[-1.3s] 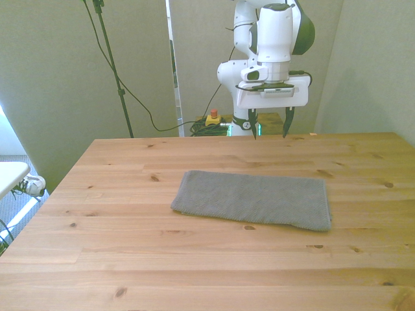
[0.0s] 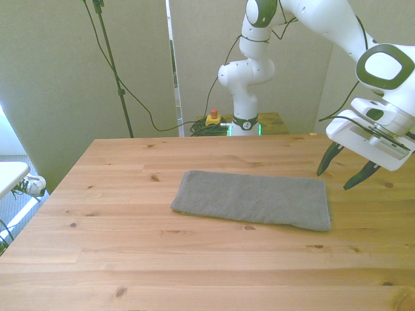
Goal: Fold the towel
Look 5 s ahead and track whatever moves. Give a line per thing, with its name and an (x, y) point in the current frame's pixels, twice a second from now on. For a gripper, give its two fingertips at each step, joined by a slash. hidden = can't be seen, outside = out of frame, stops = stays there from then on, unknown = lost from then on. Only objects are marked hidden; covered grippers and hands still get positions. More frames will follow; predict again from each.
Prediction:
gray towel: (253, 198) (253, 198) (253, 198) (253, 198) (253, 198) (253, 198) (260, 197) (275, 189) (259, 186) (244, 185) (234, 189)
gripper: (320, 173)/(345, 185) (323, 177)/(345, 191) (313, 180)/(332, 196) (291, 182)/(310, 199) (292, 186)/(311, 202) (300, 193)/(310, 201) (306, 195)/(308, 196) (323, 171)/(323, 171) (280, 154)/(280, 154) (241, 153)/(241, 153) (220, 171)/(220, 171)

